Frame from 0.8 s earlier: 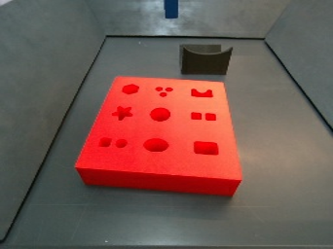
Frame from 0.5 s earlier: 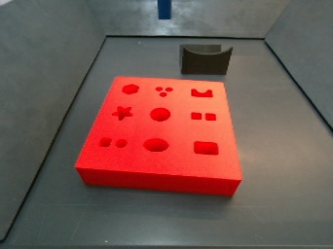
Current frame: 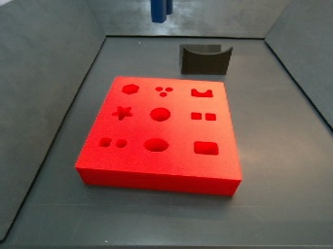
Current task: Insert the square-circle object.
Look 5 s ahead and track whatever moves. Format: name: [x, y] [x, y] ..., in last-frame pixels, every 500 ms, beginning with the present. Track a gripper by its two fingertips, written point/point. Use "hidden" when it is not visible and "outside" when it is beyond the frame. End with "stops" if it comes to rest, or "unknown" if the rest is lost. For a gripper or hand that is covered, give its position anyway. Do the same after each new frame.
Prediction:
blue square-circle peg: [161, 5] [158, 7] [154, 26] [148, 59] [134, 80] [117, 92] [104, 104] [104, 112] [105, 114] [105, 119] [104, 126]
gripper: outside outside [168, 10]/[148, 2] [156, 69]/[149, 54] [134, 71]/[136, 55] [123, 84]/[131, 66] [99, 113]/[108, 93] [100, 117]/[109, 98] [100, 120]/[108, 101] [102, 123]/[108, 104] [108, 129]/[115, 109]

